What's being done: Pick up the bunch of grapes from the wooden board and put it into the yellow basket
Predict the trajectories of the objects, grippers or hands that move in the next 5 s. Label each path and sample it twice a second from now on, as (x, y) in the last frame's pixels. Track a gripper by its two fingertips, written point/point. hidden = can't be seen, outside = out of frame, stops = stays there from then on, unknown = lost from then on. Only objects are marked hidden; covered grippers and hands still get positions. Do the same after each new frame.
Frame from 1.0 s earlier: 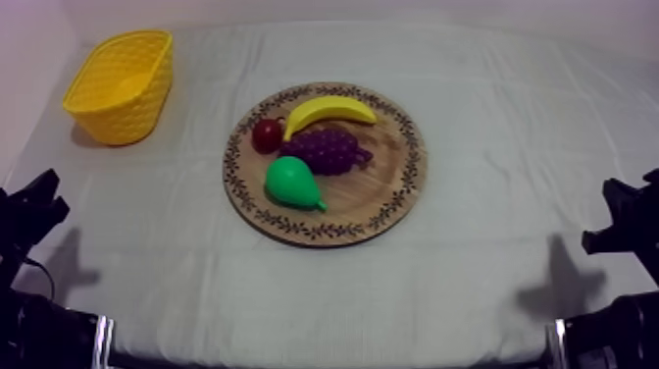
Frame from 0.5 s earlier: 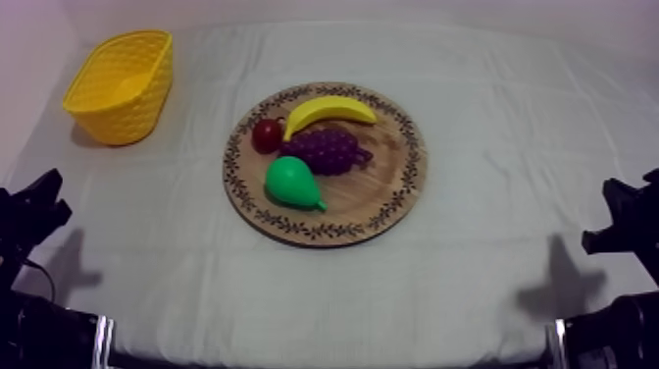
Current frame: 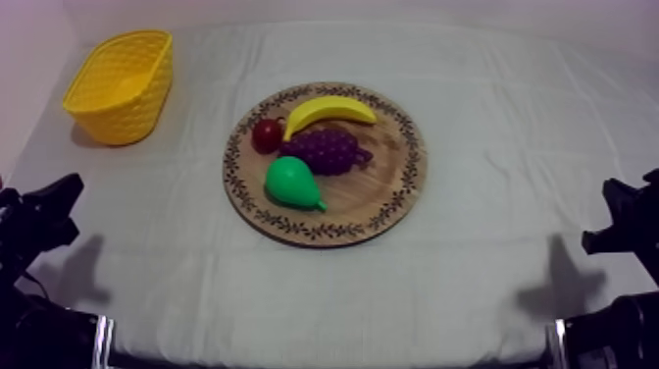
robot's left gripper: (79, 187)/(79, 187) (82, 181)/(82, 181) (85, 128)/(85, 128) (115, 101)/(115, 101) (177, 88)/(177, 88) (261, 80)/(261, 80) (299, 69)/(310, 88) (294, 62)/(319, 109) (298, 97)/(325, 149) (307, 118)/(332, 168) (307, 127)/(330, 169)

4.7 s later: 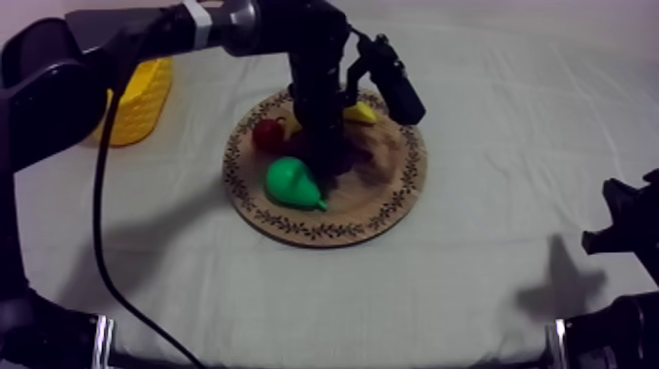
purple bunch of grapes: (325, 152) (323, 152) (324, 122) (292, 87) (239, 54) (185, 21) (136, 13) (103, 28) (122, 63) (128, 88) (116, 94)
robot's left gripper: (306, 120)/(331, 169) (309, 132)/(328, 166) (311, 121)/(330, 157) (310, 41)/(337, 81) (268, 25)/(299, 55) outside/(215, 11) (107, 7)/(143, 8) (89, 30)/(123, 29) (98, 72)/(133, 69) (91, 74)/(137, 71) (81, 53)/(111, 47)

